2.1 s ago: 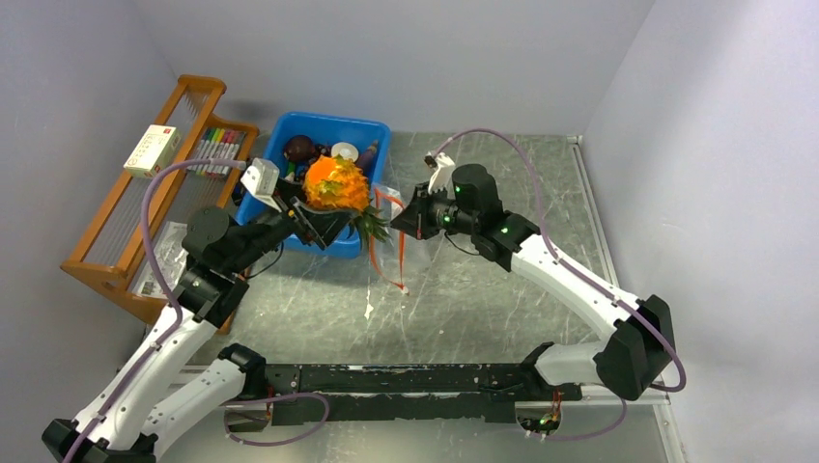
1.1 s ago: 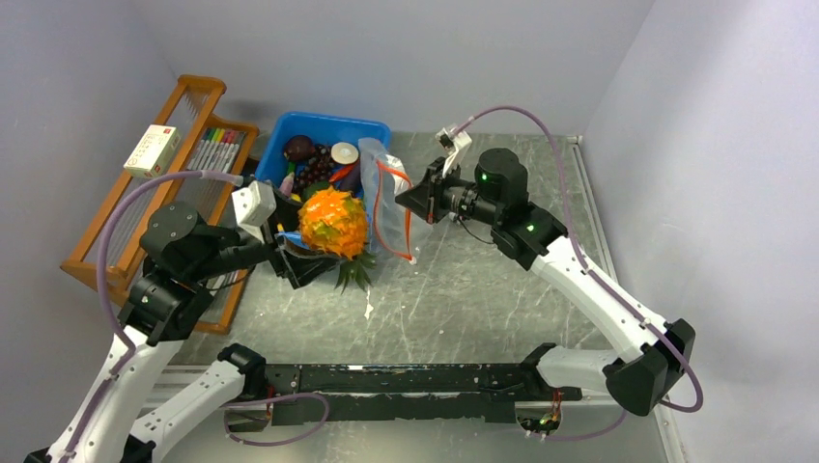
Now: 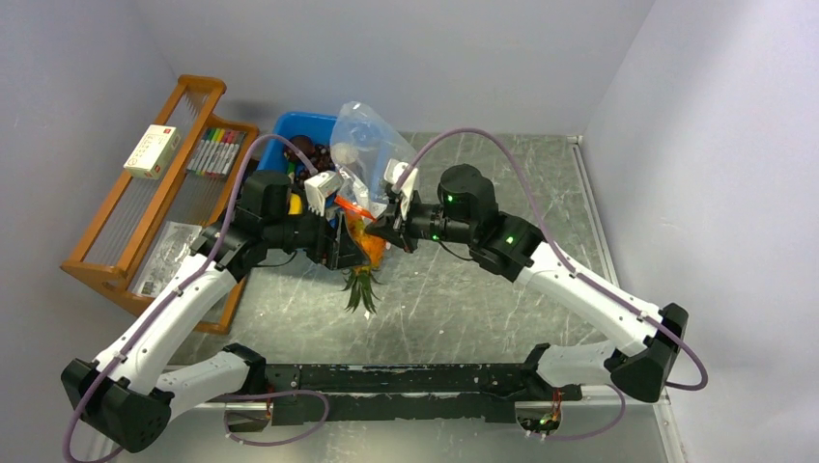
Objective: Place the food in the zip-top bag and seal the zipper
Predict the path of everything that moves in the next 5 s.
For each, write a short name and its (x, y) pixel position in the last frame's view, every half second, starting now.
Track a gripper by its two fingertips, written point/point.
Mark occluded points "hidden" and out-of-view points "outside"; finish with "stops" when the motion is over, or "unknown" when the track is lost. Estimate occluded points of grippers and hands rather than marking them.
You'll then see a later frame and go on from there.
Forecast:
toy pineapple: (365, 253) (356, 261) (347, 270) (354, 270) (361, 270) (358, 267) (356, 264) (354, 262) (347, 261) (334, 262) (339, 286)
clear zip-top bag with orange zipper: (370, 164) (372, 186) (374, 208) (384, 219) (394, 230) (391, 228) (387, 226) (386, 226) (380, 223) (368, 217) (372, 250)
robot's left gripper: (351, 248)/(368, 258) (338, 245)/(359, 255) (328, 258)/(352, 263) (325, 276)/(351, 279) (340, 272)/(366, 273) (342, 270)/(361, 271) (333, 262)/(353, 264) (333, 259)/(353, 262) (332, 256)/(352, 261) (314, 247)/(337, 254) (310, 265)/(332, 273)
robot's right gripper: (365, 230)/(365, 229) (362, 236)/(363, 235) (354, 263)/(355, 262) (354, 277)/(355, 276) (379, 277)/(379, 276) (378, 275)/(378, 275) (376, 266)/(376, 265) (385, 253)/(385, 253) (371, 244)/(371, 244) (339, 260)/(339, 260) (332, 284)/(332, 283)

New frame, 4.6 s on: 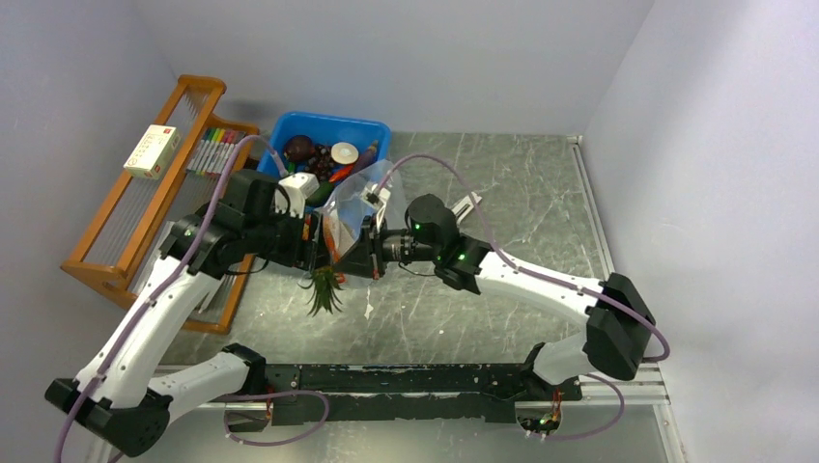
toy pineapple: (330, 262) (343, 295) (366, 307) (340, 285) (328, 282) (330, 282) (332, 283) (344, 281) (356, 283) (362, 282) (360, 276)
clear zip-top bag with orange zipper: (365, 215) (374, 263) (396, 296) (399, 268) (405, 272) (414, 265) (417, 262) (407, 248) (388, 226) (376, 221) (377, 241)
robot's left gripper: (308, 253)/(331, 260) (310, 265)/(336, 275) (326, 274)/(343, 278) (322, 289)/(348, 287) (308, 271)/(342, 268) (311, 274)/(345, 275) (318, 278)/(343, 279) (331, 272)/(352, 273) (353, 274)/(367, 279) (343, 267)/(362, 270) (339, 258)/(358, 259)
robot's right gripper: (332, 268)/(332, 268) (335, 285)/(335, 285) (360, 271)/(360, 270) (372, 266)/(372, 266) (385, 266)/(385, 266) (397, 254)/(397, 254) (397, 256)/(398, 256) (398, 257)/(398, 257) (390, 252)/(390, 251) (373, 267)/(374, 267) (368, 266)/(368, 266)

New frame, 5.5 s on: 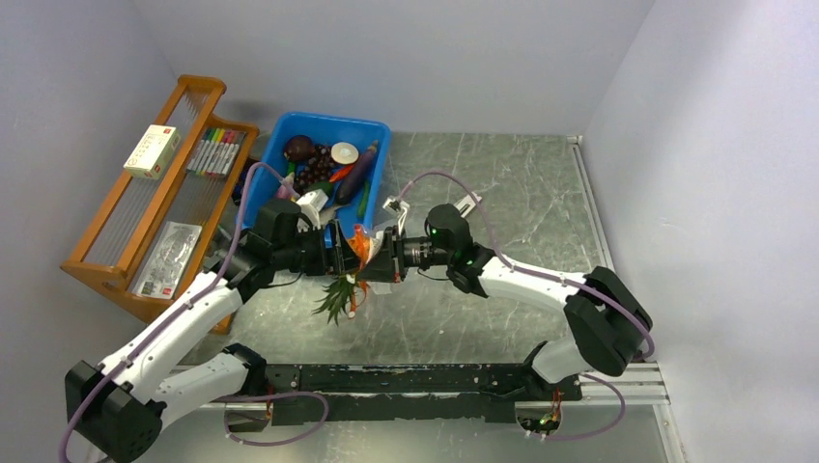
toy pineapple: (357, 270) (357, 272) (357, 288) (365, 287) (371, 284) (372, 284) (372, 284) (372, 284) (374, 281) (385, 281) (405, 271)
clear zip-top bag with orange zipper: (377, 262) (379, 265) (375, 276) (380, 268) (386, 267) (388, 267) (388, 267) (388, 266) (388, 263) (392, 248) (397, 254)
robot's left gripper: (340, 265)/(362, 263) (344, 267)/(364, 267) (342, 266)/(357, 266) (333, 247)/(349, 247) (327, 259)/(346, 259) (352, 236)/(367, 242) (363, 240)/(375, 247) (369, 234)/(379, 241) (382, 235)/(384, 237) (377, 240)/(378, 240) (385, 243)/(386, 243)
robot's right gripper: (355, 277)/(356, 276) (354, 279)/(354, 279) (356, 275)/(356, 275) (365, 262)/(365, 261) (375, 255)/(375, 255) (377, 255)/(377, 255) (378, 254)/(377, 254) (377, 255)/(377, 255) (377, 254)/(377, 254) (388, 252)/(388, 252) (403, 220)/(403, 221)

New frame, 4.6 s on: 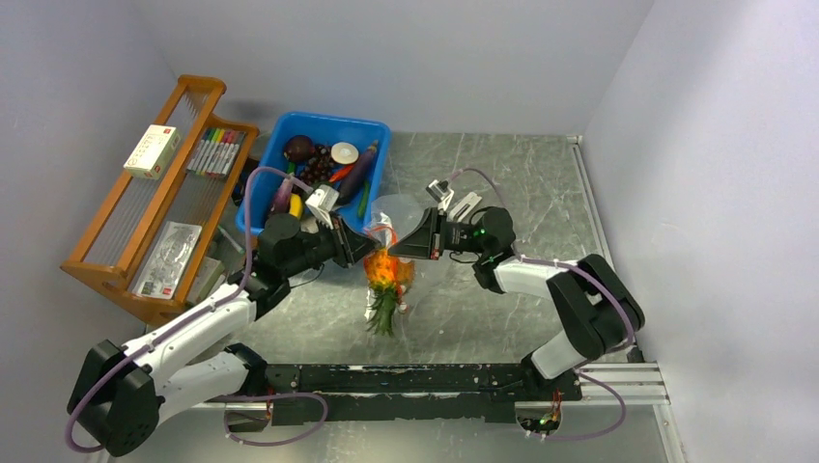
toy pineapple: (386, 281) (407, 268) (421, 246) (415, 230) (411, 230) (413, 232) (409, 231) (391, 252) (371, 280) (357, 296) (371, 286)
clear zip-top bag with orange zipper: (393, 246) (401, 251) (428, 234) (425, 215) (426, 216) (425, 217) (414, 210) (394, 228) (371, 252) (355, 268) (366, 262)
robot's left gripper: (379, 242)/(380, 243) (385, 237)/(387, 237) (377, 245)/(384, 245) (354, 257)/(375, 261) (359, 264)/(382, 266) (369, 239)/(385, 243) (383, 228)/(384, 229) (366, 213)/(368, 213) (367, 216)/(372, 217) (337, 220)/(362, 225) (324, 237)/(352, 240)
robot's right gripper: (388, 249)/(388, 249) (405, 217)/(405, 217) (411, 218)/(411, 218) (415, 205)/(416, 206) (414, 202)/(414, 203) (407, 198)/(407, 198) (381, 213)/(381, 213) (370, 224)/(369, 224) (363, 227)/(363, 227) (376, 227)/(376, 227) (383, 224)/(382, 224)

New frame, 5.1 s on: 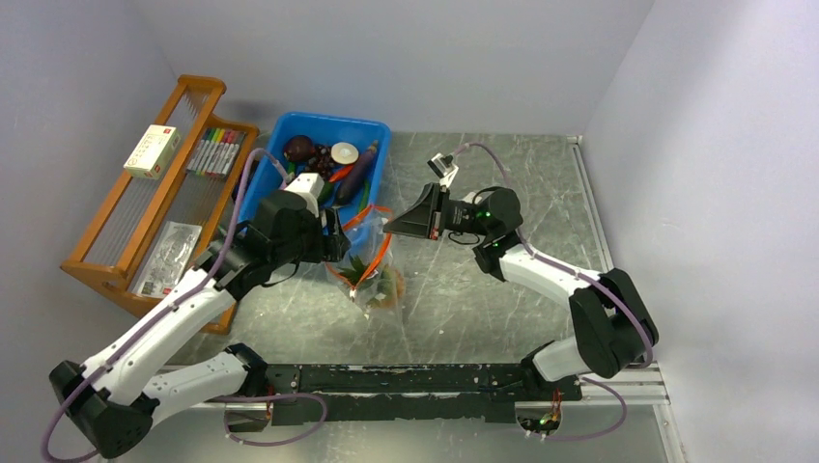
toy pineapple: (375, 283) (381, 262) (378, 256) (401, 246) (412, 249) (417, 252) stops
clear zip-top bag with orange zipper: (369, 261) (378, 252) (379, 237) (399, 229) (409, 234) (412, 239) stops
robot's left gripper: (321, 240)/(347, 242) (339, 242)/(341, 243) (365, 209)/(367, 209) (375, 202)/(377, 203) (376, 214)/(378, 215) (356, 207)/(388, 216) (326, 184)/(358, 189) (296, 174)/(316, 178) (266, 181)/(286, 185) (274, 193)/(289, 197) (278, 196)/(289, 198)
robot's right gripper: (384, 226)/(384, 226) (384, 229)/(384, 229) (404, 212)/(404, 212) (415, 197)/(416, 197) (419, 215)/(420, 215) (420, 210)/(420, 210) (424, 216)/(425, 216) (428, 219)/(429, 219) stops

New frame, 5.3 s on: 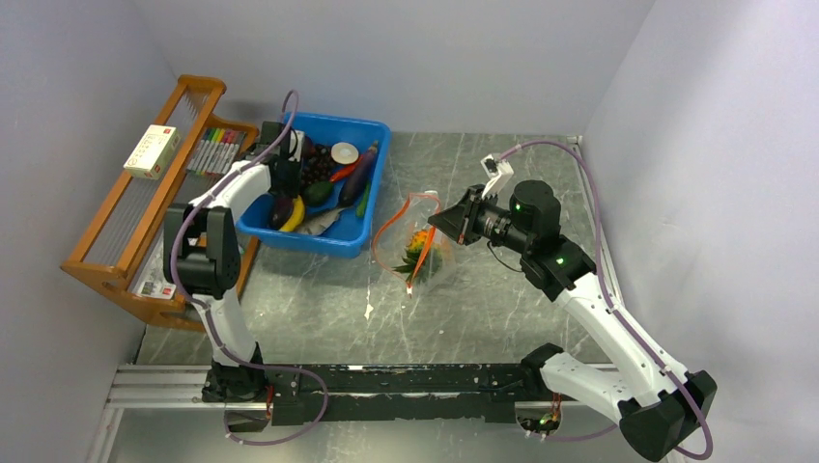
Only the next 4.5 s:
toy pineapple: (420, 252) (424, 260) (424, 265) (407, 264) (404, 265) (401, 263) (403, 266) (404, 266) (403, 263) (411, 253)
clear zip-top bag with orange zipper: (413, 243) (415, 246) (413, 249) (400, 250) (397, 251) (392, 251) (395, 250) (394, 250) (393, 248) (398, 240)
light purple toy eggplant: (283, 201) (292, 170) (322, 163) (356, 185) (383, 210) (388, 217) (387, 230) (389, 243) (388, 242) (393, 231)
robot's left gripper: (282, 194)/(293, 195) (288, 165)/(299, 166) (316, 159)/(324, 161) (350, 183)/(353, 188) (380, 202)/(381, 211) (385, 210)/(386, 220) (384, 220)/(386, 231) (382, 215)/(386, 237) (371, 199)/(381, 222) (367, 214)/(370, 219)
robot's right gripper: (430, 218)/(431, 218) (428, 221)/(429, 221) (419, 224)/(419, 224) (411, 222)/(412, 222) (409, 223)/(409, 223) (408, 222)/(408, 222) (407, 222)/(407, 222) (406, 222)/(407, 222) (405, 218)/(405, 218) (398, 217)/(398, 217)

